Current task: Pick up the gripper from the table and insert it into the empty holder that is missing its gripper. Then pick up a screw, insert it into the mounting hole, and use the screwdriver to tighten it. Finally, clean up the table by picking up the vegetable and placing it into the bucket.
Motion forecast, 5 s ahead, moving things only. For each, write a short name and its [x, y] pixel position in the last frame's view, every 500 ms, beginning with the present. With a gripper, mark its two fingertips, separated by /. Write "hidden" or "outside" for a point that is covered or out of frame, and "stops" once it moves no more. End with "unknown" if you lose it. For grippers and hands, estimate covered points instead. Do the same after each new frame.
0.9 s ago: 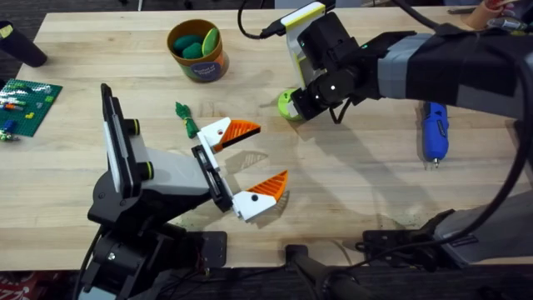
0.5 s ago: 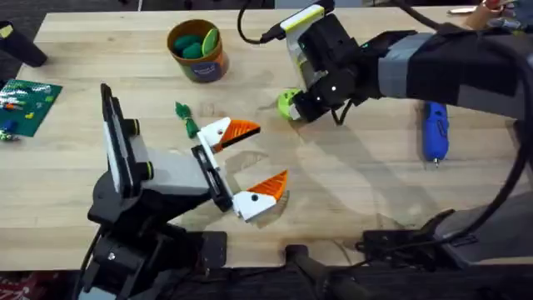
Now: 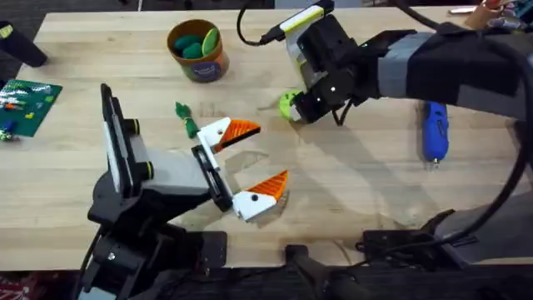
lime green round screw holder: [296, 105] [298, 105] [302, 104] [306, 103] [306, 103] [310, 106] stops
robot's right gripper: [302, 111]/[306, 109] [304, 111]/[309, 108] [308, 108]/[312, 106] [311, 109]/[315, 106] [311, 109]/[316, 106] [318, 106]/[323, 103] [318, 111]/[323, 108] [318, 112]/[323, 109] [317, 112]/[322, 109] [320, 109]/[320, 109] [325, 106]/[325, 106]

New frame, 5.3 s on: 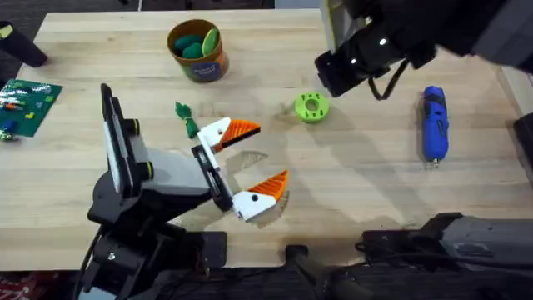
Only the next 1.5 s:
robot's right gripper: [324, 80]/[324, 80] [313, 68]/[313, 68] [252, 96]/[252, 96] [225, 117]/[225, 117]

